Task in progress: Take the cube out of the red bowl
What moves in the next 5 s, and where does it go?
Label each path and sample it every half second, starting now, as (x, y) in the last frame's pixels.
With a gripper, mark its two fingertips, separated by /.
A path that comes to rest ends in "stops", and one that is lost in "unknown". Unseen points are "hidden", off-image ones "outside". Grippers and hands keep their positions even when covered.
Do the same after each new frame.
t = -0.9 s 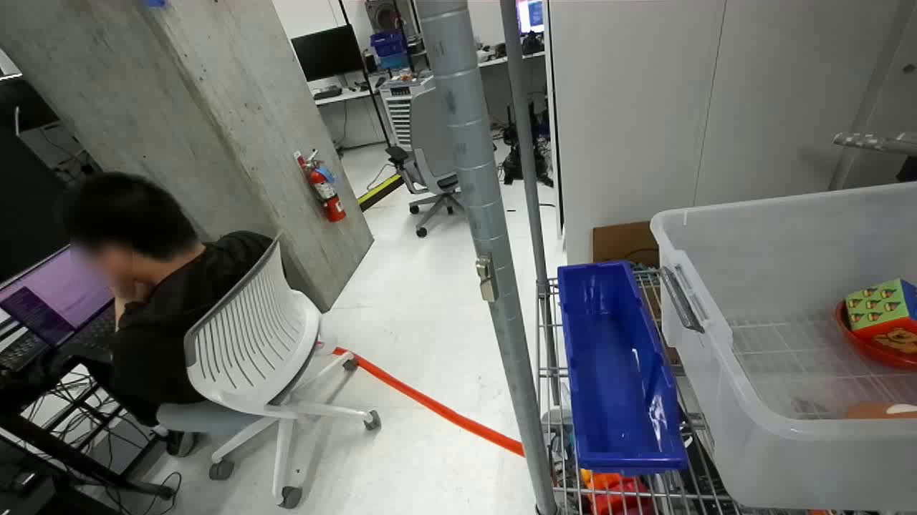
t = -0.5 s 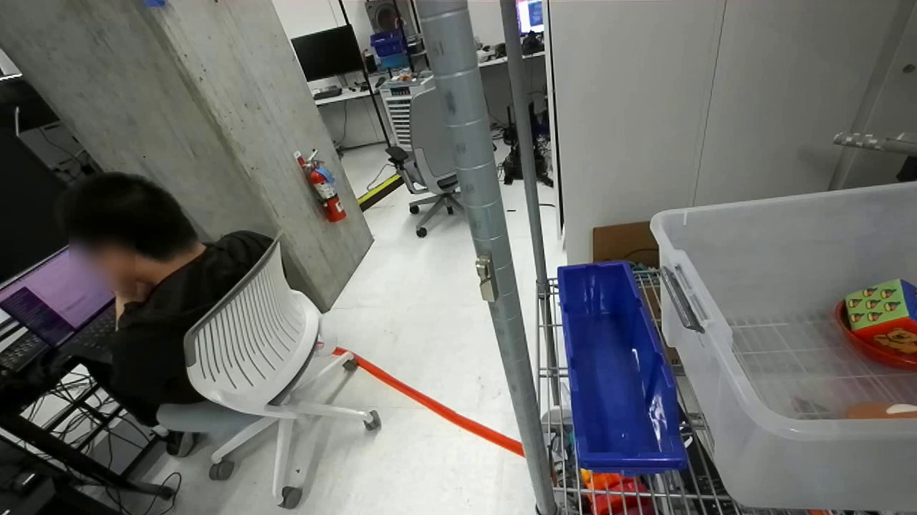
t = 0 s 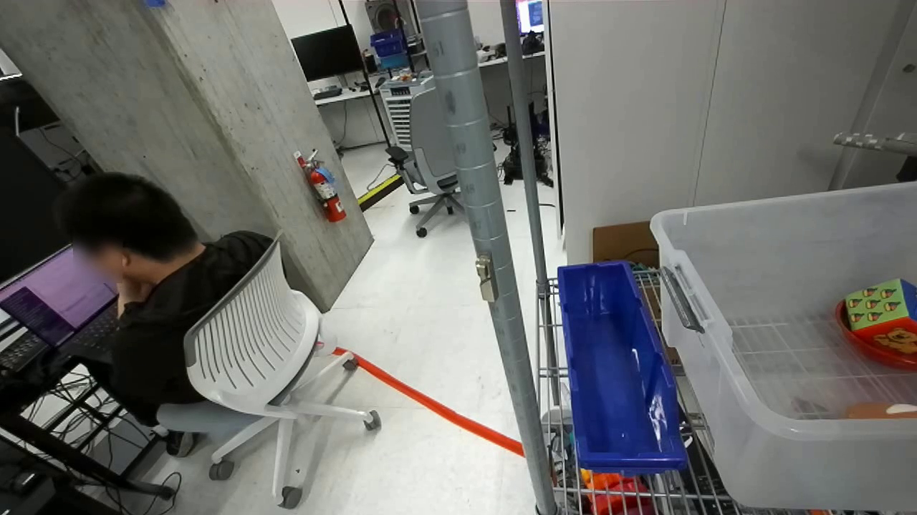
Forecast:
colorful soft cube: (888, 318) (888, 318) (888, 318) (888, 318) (889, 318) (892, 320) (895, 322) (899, 322) (910, 309) (882, 307) (850, 318)
robot gripper: outside outside outside outside (890, 275)/(916, 282) (892, 285)/(916, 291) (894, 296)/(916, 301) (901, 299)/(916, 302) (913, 282)/(916, 285) (881, 274)/(890, 276) (846, 285)/(860, 287)

